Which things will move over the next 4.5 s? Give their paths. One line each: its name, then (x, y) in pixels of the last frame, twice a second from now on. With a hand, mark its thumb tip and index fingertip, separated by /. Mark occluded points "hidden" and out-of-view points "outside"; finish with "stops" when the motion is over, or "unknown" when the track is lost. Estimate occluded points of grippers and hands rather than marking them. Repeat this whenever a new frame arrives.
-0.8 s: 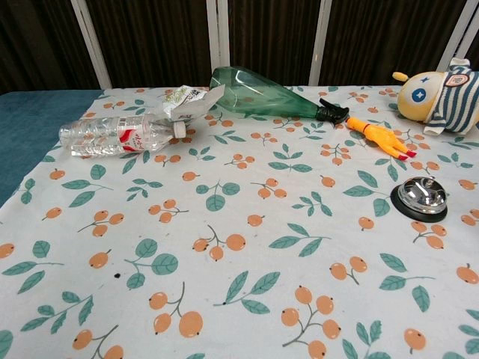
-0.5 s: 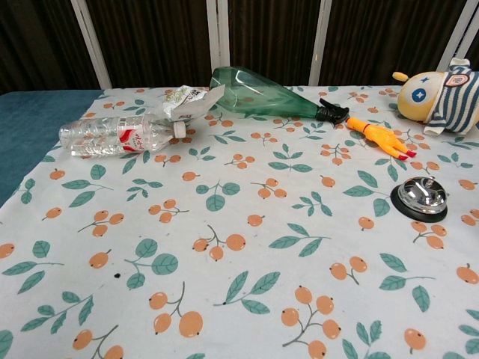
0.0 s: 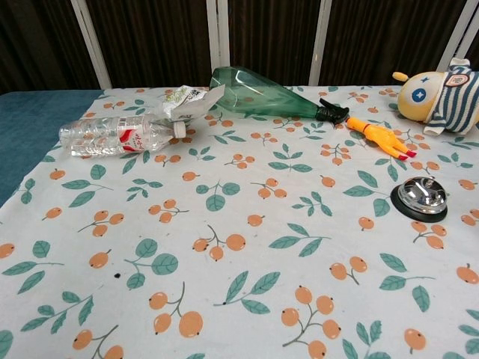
robot hand: outside outside outside (434, 151)/(386, 127) (429, 170)/(385, 146) (423, 183)/(381, 161) (417, 185)/(374, 162) (442, 142)/(390, 116) outside outside

